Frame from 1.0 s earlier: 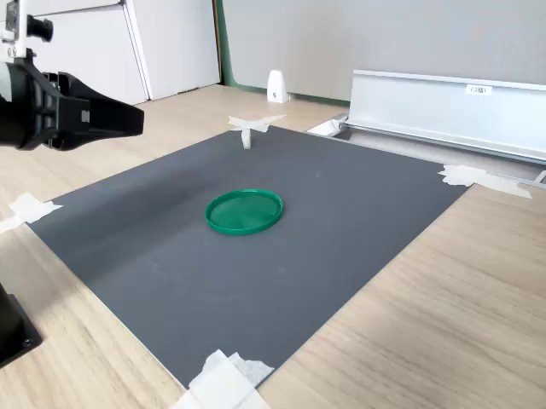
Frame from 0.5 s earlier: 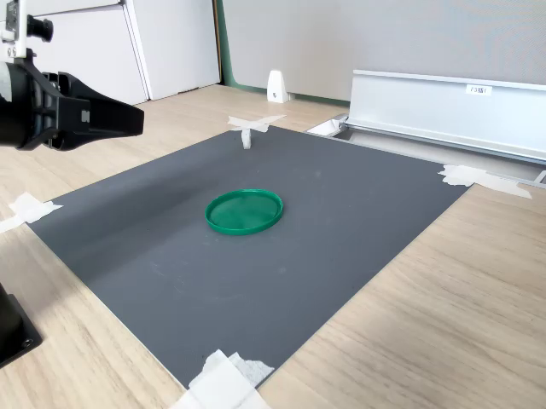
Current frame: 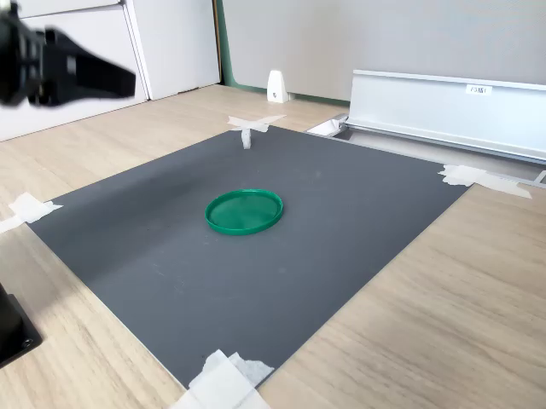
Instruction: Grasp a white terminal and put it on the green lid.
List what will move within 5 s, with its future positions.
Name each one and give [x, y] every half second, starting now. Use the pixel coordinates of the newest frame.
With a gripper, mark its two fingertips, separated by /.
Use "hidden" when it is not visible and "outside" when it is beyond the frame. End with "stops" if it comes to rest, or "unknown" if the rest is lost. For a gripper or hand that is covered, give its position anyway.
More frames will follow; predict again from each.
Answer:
white terminal block: [247, 139] [247, 139] [247, 139] [247, 139] [247, 139] [247, 139] [247, 139] [247, 139] [247, 139] [247, 139] [231, 119]
gripper: [127, 91]/[127, 91] outside outside outside [203, 13]/[251, 4] [206, 58]/[249, 53] [217, 102]/[258, 96] [224, 131]/[264, 125] [226, 139]/[266, 133] [227, 144]/[264, 139] [244, 144]/[250, 143]

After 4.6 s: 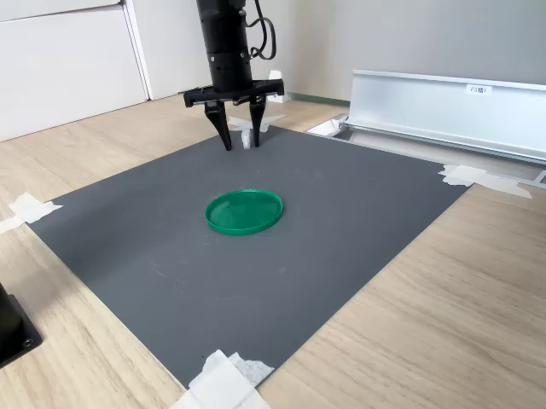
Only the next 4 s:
white terminal block: [247, 139] [227, 114] [207, 90] [217, 126] [235, 179] [242, 195] [245, 202] stops
gripper: [228, 144]/[260, 141] [245, 140]/[251, 139] [204, 91]/[212, 89] [216, 153]/[225, 152] [235, 190]/[245, 189] [237, 208]/[254, 206] [236, 166]/[292, 152] outside outside

